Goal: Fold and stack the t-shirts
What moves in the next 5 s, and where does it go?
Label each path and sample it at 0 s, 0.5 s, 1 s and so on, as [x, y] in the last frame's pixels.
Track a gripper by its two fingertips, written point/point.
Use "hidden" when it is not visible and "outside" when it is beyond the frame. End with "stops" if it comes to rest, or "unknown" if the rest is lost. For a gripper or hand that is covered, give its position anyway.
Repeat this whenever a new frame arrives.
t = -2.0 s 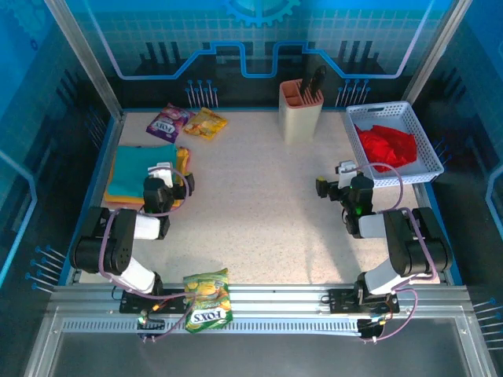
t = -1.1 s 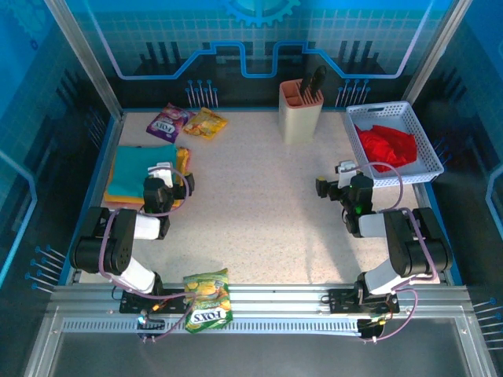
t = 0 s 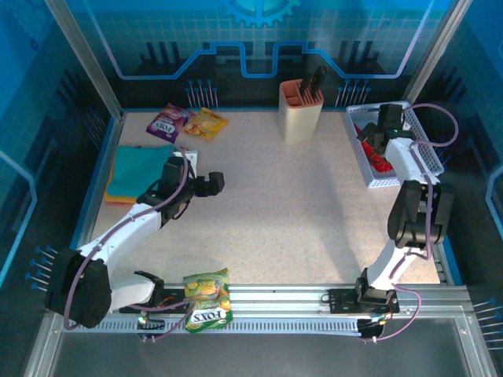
red t-shirt: [386, 148] [386, 148] [387, 148] [384, 152] [352, 175] [354, 173] [354, 173] [354, 166] [354, 148] [311, 149] [282, 193]
robot's left gripper: [193, 178]/[219, 177] [195, 186]/[220, 185] [195, 190]/[220, 189] [199, 188]/[224, 187] [202, 184]/[226, 182] [203, 186]/[227, 184] [205, 190]/[229, 187] [203, 191]/[227, 189] [203, 193]/[227, 190] [204, 193]/[228, 190] [201, 196]/[225, 192]
robot's right gripper: [368, 138]/[389, 155] [374, 147]/[382, 153] [381, 139]/[381, 139] [374, 121]/[374, 121] [337, 98]/[337, 98] [306, 129]/[335, 125] [309, 177]/[335, 181] [313, 188]/[315, 188] [342, 123]/[342, 123] [312, 110]/[312, 110] [253, 160]/[282, 154]

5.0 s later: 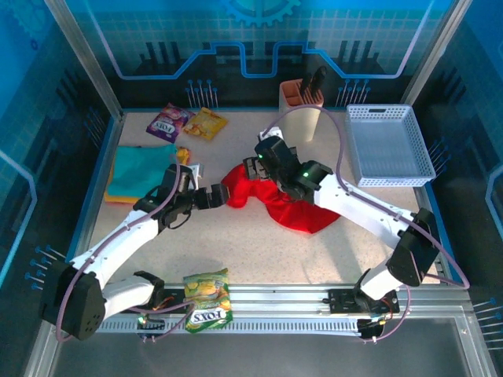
red t-shirt: [282, 193] [277, 191] [277, 191] [277, 191] [275, 181] [292, 176] [296, 175] [291, 175] [284, 175] [280, 175] [280, 175]
robot's left gripper: [201, 196]/[225, 192] [205, 205]/[229, 200] [204, 211]/[228, 205] [198, 203]/[222, 196] [197, 202]/[221, 196] [204, 203]/[221, 198] [228, 207]/[246, 205] [225, 193]/[225, 193] [205, 183]/[205, 183] stops
robot's right gripper: [253, 161]/[282, 154] [314, 180]/[341, 188] [308, 213]/[328, 217] [296, 223]/[299, 223] [303, 185]/[303, 185] [319, 133]/[327, 136] [304, 159]/[330, 167] [323, 190]/[344, 196] [318, 197]/[333, 200] [329, 185]/[329, 185] [321, 203]/[342, 210]

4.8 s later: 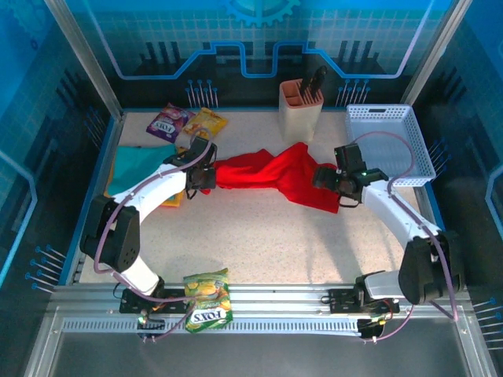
robot's left gripper: [203, 181]/[204, 181] [203, 180]/[204, 180] [199, 173]/[200, 173] [192, 171]/[205, 174] [207, 198]/[222, 197] [239, 208]/[255, 213] [241, 203]/[246, 206] [234, 193]/[234, 193] [231, 159]/[231, 159] [214, 136]/[228, 144] [231, 187]/[247, 193]
robot's right gripper: [319, 180]/[344, 188] [328, 212]/[338, 215] [347, 178]/[347, 178] [363, 167]/[363, 167] [359, 174]/[359, 174] [357, 176]/[357, 176] [355, 176]/[355, 176] [359, 169]/[359, 169] [361, 167]/[361, 167] [360, 166]/[360, 166] [356, 168]/[356, 168]

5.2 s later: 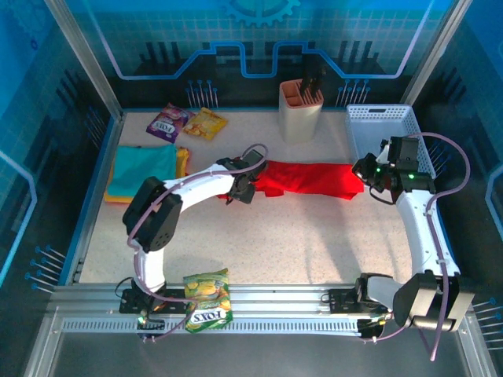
red t-shirt: [283, 175] [283, 174] [282, 173] [282, 174] [282, 175] [281, 175] [279, 170] [276, 161] [273, 152] [276, 139] [268, 145]
robot's left gripper: [231, 190]/[245, 195] [217, 174]/[218, 175] [196, 134]/[213, 140] [215, 180]/[227, 179] [233, 181]/[243, 180] [228, 189]/[239, 187] [231, 183]/[239, 181] [234, 182]/[235, 182] [214, 130]/[215, 130] [180, 65]/[181, 65] [174, 90]/[175, 90]
robot's right gripper: [355, 168]/[355, 168] [355, 168]/[355, 168] [355, 168]/[355, 168] [353, 169]/[354, 169] [351, 171]/[351, 171] [351, 171]/[351, 171] [351, 171]/[351, 171] [351, 171]/[351, 171] [352, 152]/[352, 152] [361, 98]/[361, 98] [369, 125]/[369, 125]

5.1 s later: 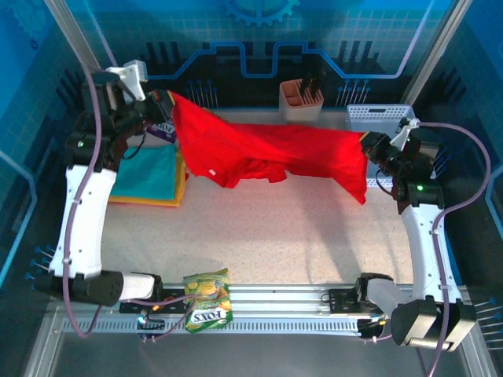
red t-shirt: [266, 148] [251, 172] [253, 182] [253, 185] [253, 185] [253, 185] [253, 185] [254, 185] [263, 157] [265, 141] [265, 131]
robot's left gripper: [170, 97]/[170, 97] [169, 125]/[169, 125] [176, 153]/[177, 153] [179, 154]/[179, 154] [186, 155]/[186, 155] [186, 156]/[187, 156] [187, 158]/[188, 158] [192, 156]/[192, 156] [201, 95]/[202, 94] [192, 28]/[193, 28] [169, 6]/[170, 6]
robot's right gripper: [365, 136]/[365, 136] [344, 157]/[344, 157] [331, 193]/[331, 193] [319, 165]/[333, 180] [327, 189]/[338, 196] [326, 195]/[334, 200] [325, 197]/[330, 199] [329, 182]/[329, 182] [348, 103]/[348, 103] [368, 60]/[368, 60] [397, 40]/[397, 40]

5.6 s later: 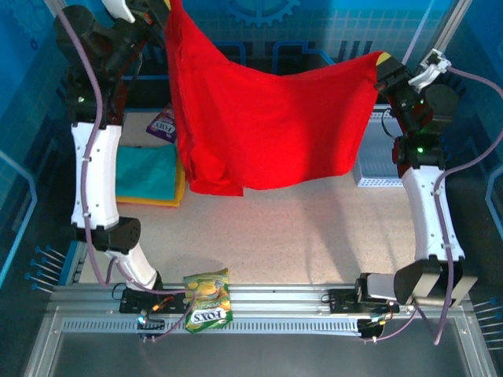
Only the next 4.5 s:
red t-shirt: [265, 120] [277, 115] [267, 114] [267, 161] [268, 180] [268, 190] [269, 199] [269, 199] [270, 202] [271, 208]
robot's left gripper: outside [186, 10]/[186, 10] [171, 31]/[172, 31] [194, 172]/[195, 172] [187, 207]/[188, 207] [184, 237]/[186, 235] [181, 221]/[198, 213] [222, 169]/[234, 165] [227, 193]/[238, 191] [218, 218]/[231, 216]
robot's right gripper: [384, 56]/[384, 56] [379, 51]/[379, 51] [377, 81]/[377, 81] [349, 176]/[349, 176] [359, 218]/[359, 218] [368, 234]/[368, 234] [361, 212]/[378, 231] [315, 193]/[335, 203] [304, 199]/[323, 208] [315, 218]/[335, 228]

